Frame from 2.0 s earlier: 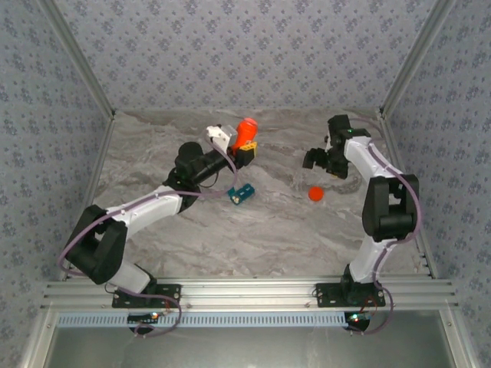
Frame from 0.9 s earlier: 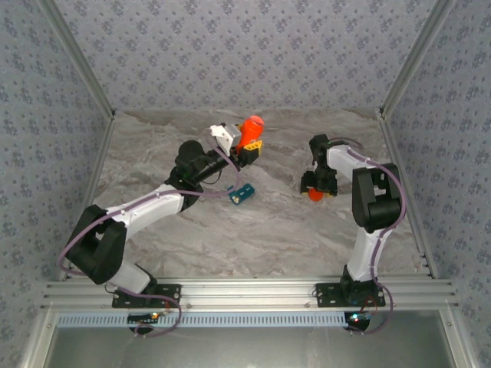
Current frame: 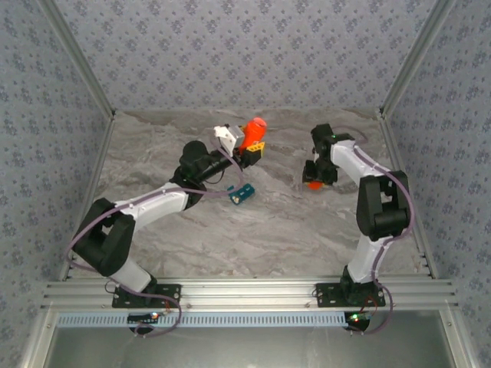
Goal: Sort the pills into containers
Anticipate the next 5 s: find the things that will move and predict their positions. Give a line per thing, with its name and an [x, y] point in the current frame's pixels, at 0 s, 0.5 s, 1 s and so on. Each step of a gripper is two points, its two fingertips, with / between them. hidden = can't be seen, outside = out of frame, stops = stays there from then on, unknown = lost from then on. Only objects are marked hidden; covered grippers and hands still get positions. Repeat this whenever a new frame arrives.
orange pill bottle: [252, 135] [259, 143] [265, 146] [267, 149] [269, 151] [270, 154] [269, 158] [269, 157] [269, 152] [271, 151] [271, 147]
orange bottle cap: [315, 182] [302, 138] [297, 136] [291, 139] [286, 142] [282, 145] [282, 150] [281, 149] [279, 145] [281, 143] [280, 138]
robot's left gripper: [254, 131]/[263, 143] [261, 139]/[269, 150] [267, 144]/[274, 155] [271, 146]/[277, 157] [272, 147]/[277, 159] [272, 153]/[276, 165] [272, 156]/[275, 169] [272, 156]/[274, 169] [270, 150]/[274, 163] [272, 148]/[277, 160] [275, 146]/[280, 158]
robot's right gripper: [308, 183]/[320, 184] [297, 136]/[309, 139] [291, 134]/[302, 138] [285, 136]/[295, 139] [277, 141]/[287, 143] [276, 147]/[284, 149] [275, 152]/[283, 154] [273, 152]/[281, 154] [272, 146]/[280, 149] [270, 142]/[282, 147] [270, 135]/[284, 142]

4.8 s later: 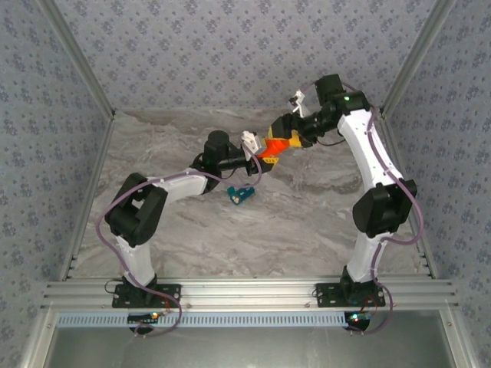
orange pill bottle: [272, 149] [270, 142] [267, 134] [264, 126] [266, 126] [267, 128] [267, 129] [267, 130] [268, 131] [269, 133] [267, 127]
orange bottle cap: [282, 141] [279, 133] [274, 124] [270, 116] [271, 115] [273, 118] [273, 119] [274, 120] [274, 122] [275, 123] [274, 117]
robot's left gripper: [273, 146]/[278, 159] [275, 143]/[280, 156] [269, 132]/[275, 143] [271, 126]/[276, 134] [273, 129]/[278, 137] [274, 130]/[279, 139] [274, 130]/[279, 139] [274, 131]/[279, 139] [271, 132]/[279, 141] [270, 132]/[279, 142] [274, 127]/[281, 137]
robot's right gripper: [269, 138]/[283, 144] [274, 128]/[289, 136] [295, 107]/[309, 116] [282, 104]/[299, 107] [270, 107]/[287, 109] [267, 109]/[283, 111] [267, 111]/[281, 113] [268, 112]/[278, 114] [270, 115]/[280, 118] [269, 116]/[281, 120] [273, 108]/[291, 114]

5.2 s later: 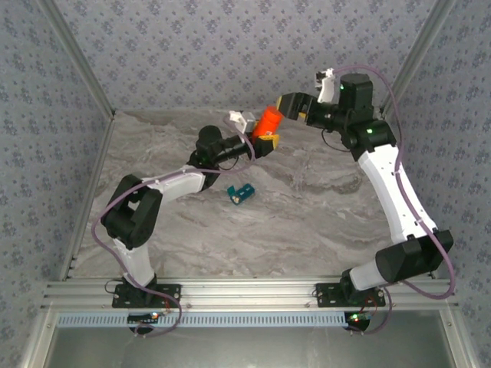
robot's left gripper: [272, 127]/[278, 136] [272, 124]/[275, 133] [273, 128]/[275, 137] [274, 128]/[276, 137] [276, 131]/[278, 139] [276, 131]/[278, 139] [273, 133]/[278, 141] [275, 131]/[281, 140] [278, 133]/[283, 141] [274, 133]/[276, 142] [276, 136]/[276, 145]
robot's right gripper: [278, 103]/[295, 109] [279, 110]/[291, 111] [271, 114]/[280, 115] [269, 115]/[278, 116] [270, 115]/[278, 115] [270, 115]/[278, 115] [267, 117]/[276, 120] [267, 114]/[278, 118] [277, 107]/[291, 113] [286, 108]/[298, 112] [273, 116]/[284, 120]

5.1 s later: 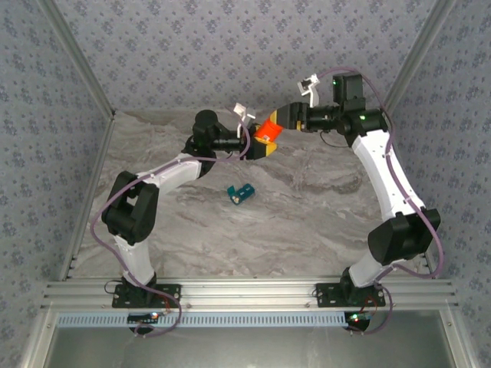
robot's left gripper: [275, 137]/[276, 146] [275, 138]/[276, 146] [271, 139]/[273, 147] [269, 137]/[272, 146] [270, 137]/[273, 146] [272, 139]/[273, 148] [272, 139]/[273, 148] [271, 140]/[273, 148] [267, 143]/[271, 151] [271, 143]/[275, 151] [274, 139]/[276, 148]
robot's right gripper: [272, 118]/[282, 121] [274, 120]/[280, 121] [271, 120]/[278, 125] [269, 118]/[278, 125] [281, 109]/[293, 120] [281, 113]/[291, 116] [271, 124]/[280, 126] [272, 125]/[278, 127] [270, 126]/[276, 132] [269, 123]/[281, 134] [281, 118]/[294, 122]

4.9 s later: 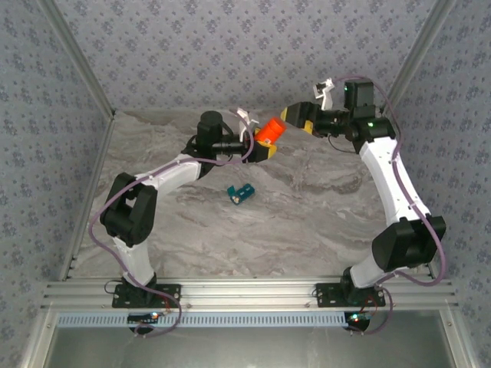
robot's right gripper: [282, 117]/[294, 123] [275, 119]/[286, 119] [273, 123]/[282, 123] [275, 124]/[281, 124] [272, 122]/[280, 127] [273, 119]/[283, 127] [287, 107]/[299, 117] [280, 114]/[289, 115] [275, 122]/[284, 122] [280, 120]/[288, 121] [275, 122]/[284, 124]

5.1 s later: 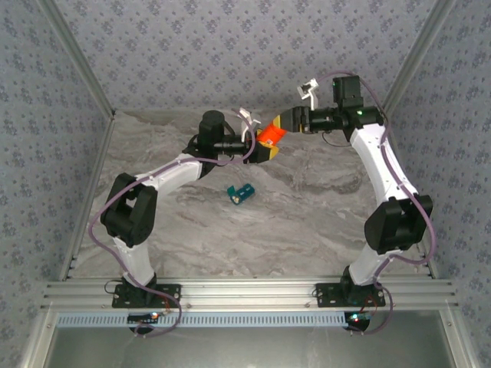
robot's right gripper: [274, 123]/[283, 124] [275, 124]/[281, 125] [273, 133]/[280, 138] [271, 130]/[281, 138] [283, 109]/[296, 120] [286, 114]/[298, 117] [275, 118]/[286, 117] [275, 122]/[283, 122] [273, 125]/[280, 127] [272, 124]/[279, 128] [277, 113]/[291, 122]

